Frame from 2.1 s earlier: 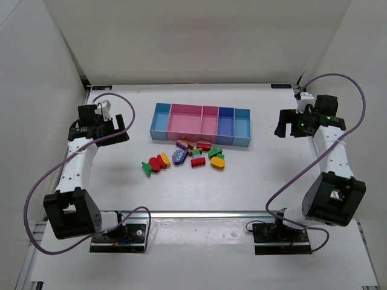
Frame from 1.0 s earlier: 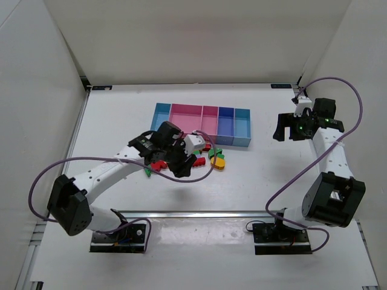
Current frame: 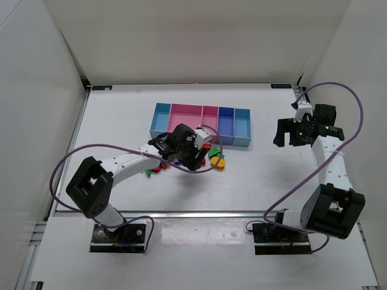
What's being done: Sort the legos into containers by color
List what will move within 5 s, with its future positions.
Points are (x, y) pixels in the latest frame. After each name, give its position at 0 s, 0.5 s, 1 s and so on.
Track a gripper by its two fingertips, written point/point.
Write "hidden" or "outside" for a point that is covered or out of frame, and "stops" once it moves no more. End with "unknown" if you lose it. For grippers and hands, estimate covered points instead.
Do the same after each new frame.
long red brick: (198, 162) (198, 162) (198, 162) (200, 162) (199, 162) (198, 163) hidden (210, 157) (209, 159) stops
robot's left gripper: (190, 157)/(200, 166) (189, 160)/(198, 168) (189, 158)/(197, 168) (195, 161)/(198, 165) (193, 163)/(196, 167) (195, 161)/(196, 167) (199, 154)/(201, 160) stops
robot's right gripper: (275, 141)/(294, 139) (278, 142)/(297, 140) (278, 142)/(298, 140) (279, 143)/(298, 142) (275, 142)/(293, 141) (250, 138)/(265, 141) (221, 132)/(231, 130) (212, 139)/(217, 129) (211, 146)/(214, 137) (205, 149)/(208, 142) (206, 149)/(208, 145)

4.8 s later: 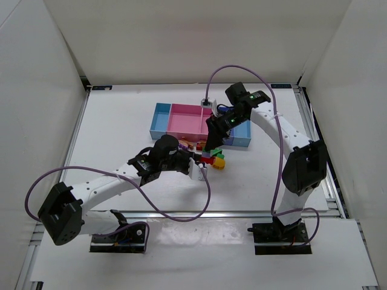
long red brick: (207, 160) (207, 161) (207, 159) (203, 155) (190, 129) (182, 118) (183, 130) stops
small lavender brick: (206, 155) (206, 155) (206, 142) (207, 137) (221, 130) (229, 123) (226, 120) (219, 111) (211, 109) (209, 109) (206, 109)
small green brick: (206, 150) (207, 150) (206, 136) (208, 131) (222, 124) (231, 118) (229, 116) (223, 108) (214, 106) (211, 105) (209, 105)
flat brown plate: (206, 146) (207, 146) (205, 133) (207, 127) (222, 121) (232, 115) (230, 113) (225, 104) (216, 103) (213, 102) (210, 102)
robot's left gripper: (201, 156)/(200, 162) (201, 157)/(200, 162) (201, 154)/(200, 160) (200, 157)/(200, 162) (180, 130)/(184, 134) (176, 118)/(180, 119) (175, 124)/(185, 125) (188, 112)/(194, 112) (200, 110)/(203, 109) (202, 110)/(205, 108) (203, 107)/(205, 106)
robot's right gripper: (205, 150)/(208, 144) (207, 149)/(208, 146) (205, 138)/(207, 135) (206, 127)/(208, 125) (222, 124)/(226, 122) (230, 116)/(235, 115) (228, 114)/(233, 113) (224, 103)/(227, 105) (215, 102)/(217, 105) (214, 101)/(215, 104) (208, 103)/(209, 105)

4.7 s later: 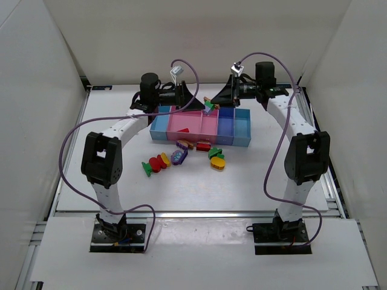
small lavender brick: (207, 109) (206, 109) (205, 109) (204, 109) (204, 115) (204, 123) (191, 118) (177, 115) (174, 117) (178, 123) (184, 129)
small green brick: (209, 105) (208, 105) (207, 105) (206, 105) (206, 111) (206, 118) (192, 113) (178, 109) (175, 111) (179, 117) (186, 125)
flat brown plate: (211, 102) (210, 102) (209, 102) (207, 102) (207, 101) (216, 98) (213, 108) (208, 122) (210, 127) (206, 131) (206, 131)
robot's left gripper: (202, 109)/(205, 107) (203, 107)/(205, 106) (203, 107)/(205, 106) (204, 108)/(205, 107) (203, 112)/(204, 111) (206, 122)/(207, 121) (183, 110)/(188, 110) (171, 112)/(177, 112) (168, 111)/(174, 111) (175, 122)/(179, 122) (182, 127)/(184, 128)
robot's right gripper: (211, 101)/(212, 104) (207, 103)/(209, 106) (207, 100)/(208, 103) (207, 100)/(208, 102) (207, 100)/(208, 103) (212, 94)/(213, 97) (215, 106)/(219, 108) (209, 120)/(215, 121) (207, 122)/(216, 124) (197, 113)/(207, 116) (196, 107)/(197, 109)

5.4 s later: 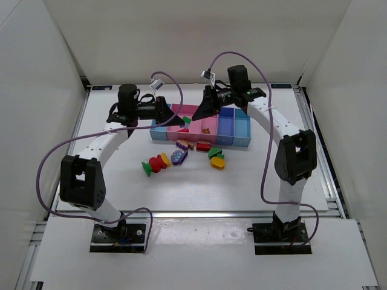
small lavender brick: (185, 124) (187, 124) (188, 124) (189, 123) (192, 136) (189, 120) (202, 109) (210, 109) (215, 110) (224, 118) (226, 125)
small green brick: (187, 120) (189, 119) (189, 118) (190, 117) (199, 101) (221, 107) (237, 121) (241, 129) (239, 134) stops
robot's left gripper: (184, 121)/(185, 122) (187, 121)/(188, 122) (187, 120)/(188, 121) (188, 120)/(189, 121) (192, 133)/(193, 134) (186, 115)/(190, 116) (198, 101)/(204, 103) (206, 104)/(211, 105) (209, 105)/(214, 106) (221, 114)/(226, 116) (224, 120)/(229, 121)
robot's right gripper: (192, 118)/(192, 118) (191, 117)/(191, 118) (187, 120)/(187, 120) (188, 118)/(189, 119) (198, 98)/(199, 99) (222, 109)/(226, 109) (236, 123)/(242, 123) (238, 129)/(244, 129) (234, 126)/(248, 126) (245, 108)/(262, 109) (259, 111)/(276, 114)

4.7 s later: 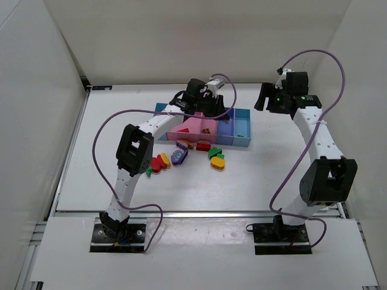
small lavender brick: (227, 120) (225, 130) hidden hidden hidden hidden hidden hidden hidden hidden hidden
robot's left gripper: (224, 117)/(229, 118) (223, 119)/(230, 122) (215, 110)/(223, 114) (167, 108)/(177, 112) (158, 111)/(168, 114) (156, 112)/(166, 114) (156, 110)/(166, 112) (156, 110)/(166, 111) (155, 110)/(167, 111) stops
robot's right gripper: (255, 107)/(272, 109) (258, 112)/(274, 115) (249, 123)/(262, 122) (217, 153)/(218, 145) (214, 151)/(214, 142) (222, 149)/(222, 145) (225, 149)/(225, 145) (226, 152)/(224, 147) (224, 152)/(223, 147) (221, 152)/(220, 146) (219, 153)/(217, 148)

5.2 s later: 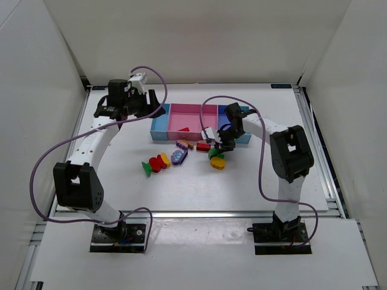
green sloped brick: (213, 151) (213, 151) (210, 140) (206, 129) (191, 137) (187, 139) (186, 137) (187, 137) (183, 115) (185, 105) (188, 100)
flat green plate: (215, 153) (215, 153) (212, 142) (208, 132) (193, 141) (190, 143) (190, 141) (191, 141) (196, 153) (215, 139) (236, 118)
robot's left gripper: (152, 110)/(164, 111) (153, 110)/(165, 111) (155, 111)/(166, 111) (167, 122)/(172, 119) (179, 126)/(183, 123) (185, 136)/(189, 134) (188, 139)/(190, 137) (188, 136)/(190, 136) (180, 115)/(182, 113) (179, 102)/(185, 104) (183, 103)/(189, 104)
robot's right gripper: (219, 153)/(217, 148) (219, 154)/(218, 150) (219, 153)/(218, 152) (213, 132)/(213, 129) (200, 139)/(199, 137) (196, 141)/(196, 138) (194, 137)/(193, 134) (195, 137)/(194, 135) (200, 157)/(200, 155) (224, 124)/(226, 122) (238, 124)/(240, 124)

